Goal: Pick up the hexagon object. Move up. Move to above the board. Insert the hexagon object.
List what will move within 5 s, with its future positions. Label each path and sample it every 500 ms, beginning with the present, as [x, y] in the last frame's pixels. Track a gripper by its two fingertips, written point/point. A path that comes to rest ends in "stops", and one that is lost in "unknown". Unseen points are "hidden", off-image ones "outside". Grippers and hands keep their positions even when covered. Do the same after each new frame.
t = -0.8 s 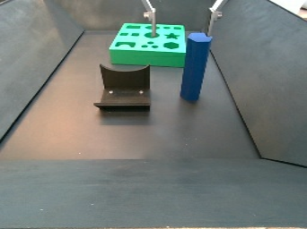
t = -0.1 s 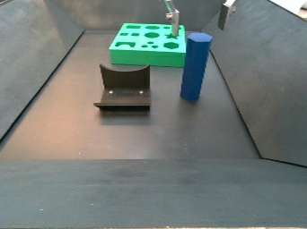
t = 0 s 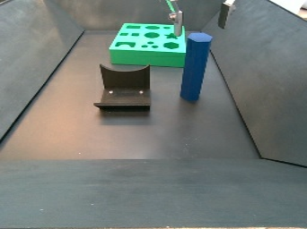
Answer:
blue hexagonal prism: [196, 67] [196, 67] [194, 66] [195, 66] [197, 66] [196, 67] [197, 66] [195, 65] [197, 50] [198, 29] [201, 10]
gripper: [180, 34]/[218, 28] [173, 42]/[203, 33] [180, 43]/[208, 33] [191, 32]/[218, 23] [183, 38]/[210, 30] [180, 54]/[203, 44] [187, 48]/[198, 44] [187, 47]/[197, 43] [187, 33]/[197, 29] [190, 5]/[202, 3] outside

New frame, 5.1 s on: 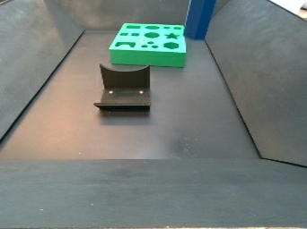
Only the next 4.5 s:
blue hexagonal prism: [201, 6] [192, 5] [181, 2] hidden [173, 3] [173, 4] [174, 15] [174, 20] [169, 26] [168, 32]
gripper: outside outside outside outside outside outside outside outside [162, 4]/[175, 4] [162, 18]/[175, 19]

